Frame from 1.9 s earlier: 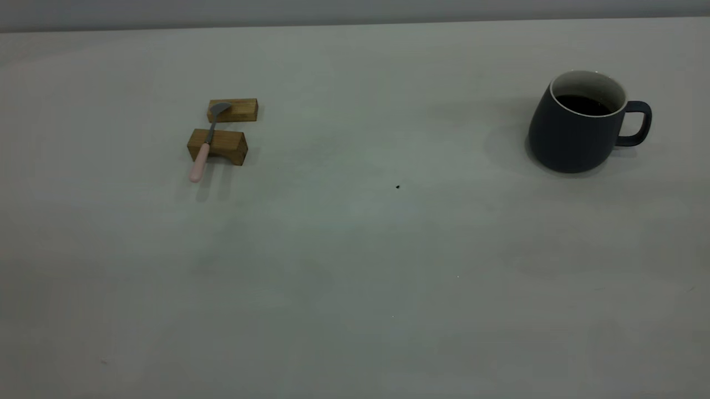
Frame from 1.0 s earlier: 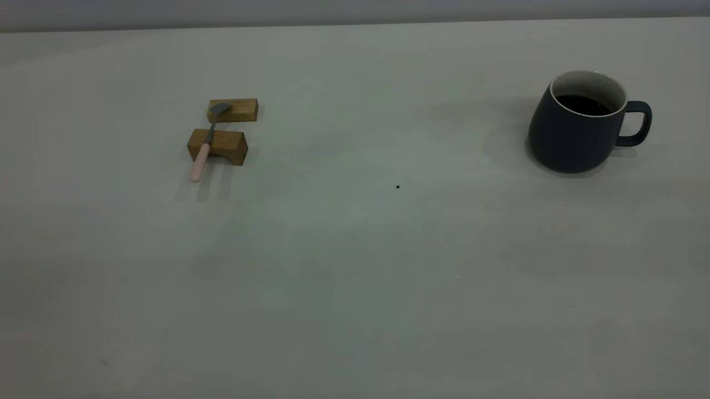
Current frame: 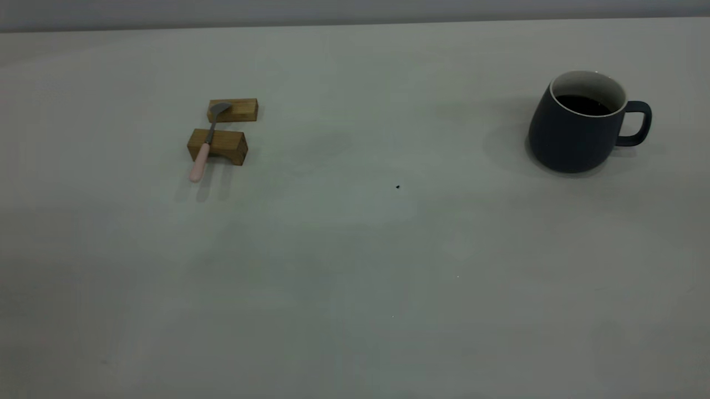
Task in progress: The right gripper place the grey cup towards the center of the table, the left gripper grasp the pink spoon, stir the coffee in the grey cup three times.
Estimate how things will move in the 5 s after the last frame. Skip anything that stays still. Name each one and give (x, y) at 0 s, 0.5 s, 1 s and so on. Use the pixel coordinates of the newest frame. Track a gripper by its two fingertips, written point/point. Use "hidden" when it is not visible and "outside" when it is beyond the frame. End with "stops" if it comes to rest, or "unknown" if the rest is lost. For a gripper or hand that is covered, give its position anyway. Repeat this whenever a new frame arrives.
dark grey cup of coffee: (584, 122) (584, 122) (584, 122) (584, 122) (584, 122) (539, 117) (438, 114) (366, 116) (361, 119) stops
robot's right gripper: outside outside (692, 54)/outside (663, 107)/(674, 71) (637, 139)/(637, 102) (584, 151)/(582, 116) (479, 135)/(477, 99) (400, 134)/(400, 97) (428, 6)/(461, 8) outside outside

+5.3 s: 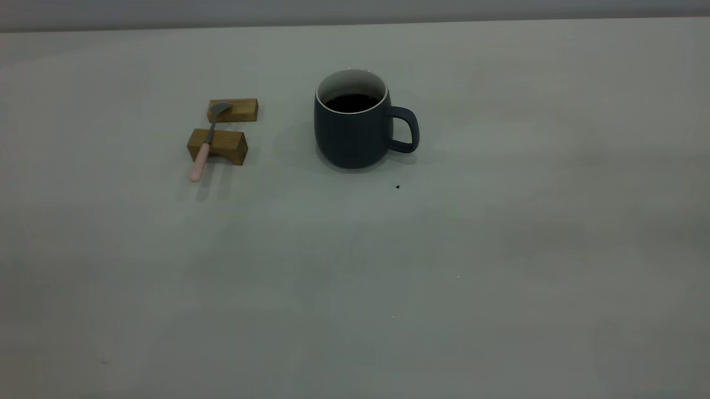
pink-handled spoon: (207, 142) (207, 142) (207, 142) (207, 142) (207, 142) (207, 142) (207, 142) (207, 142) (207, 142) (203, 126) (196, 106)
robot's left gripper: outside outside outside outside outside (8, 50)/(63, 42) (150, 116)/(193, 111) (164, 145)/(204, 142) (180, 161)/(219, 159) (192, 176)/(216, 174) (200, 85)/(209, 83)

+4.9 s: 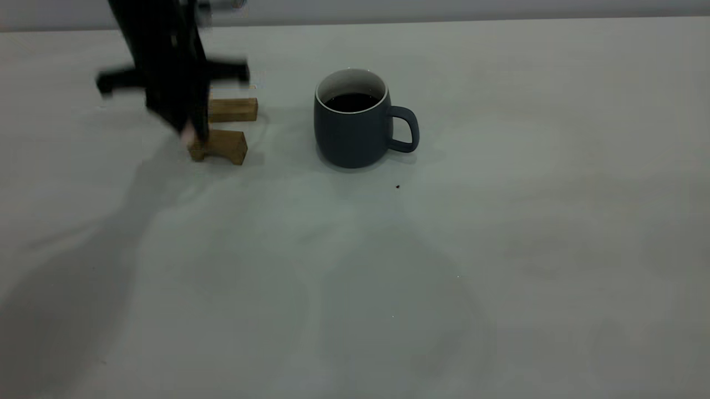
pink-handled spoon: (196, 106) hidden (322, 3) (357, 27) (366, 54) (365, 57) (369, 55) (389, 63) (371, 71) (377, 61) (381, 59)
robot's left gripper: (195, 132)/(204, 132) (274, 1)/outside outside outside (403, 31)/(400, 29) (392, 36)/(389, 32) (407, 28)/(404, 23) (432, 43)/(430, 38) (394, 60)/(392, 56) (415, 36)/(412, 32) (418, 62)/(416, 58)

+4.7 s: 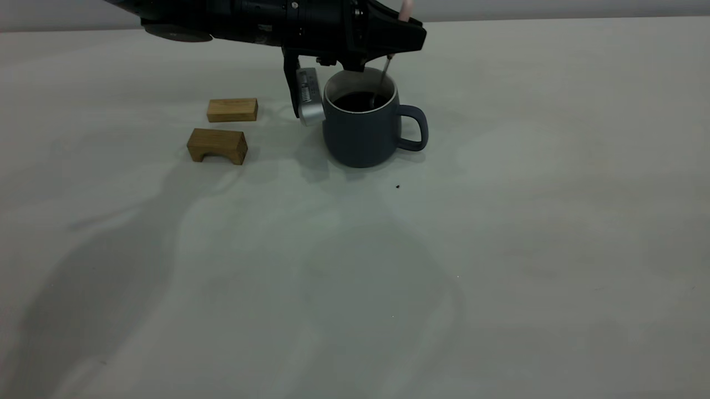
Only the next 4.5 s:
pink-handled spoon: (389, 58) (377, 60) (374, 65) (388, 76) (366, 86) (386, 88) stops
robot's left gripper: (424, 39)/(421, 34) (398, 59)/(397, 55) (418, 45)/(416, 41) (417, 69)/(416, 63) (396, 73)/(395, 66) (376, 74)/(395, 25) outside outside outside outside

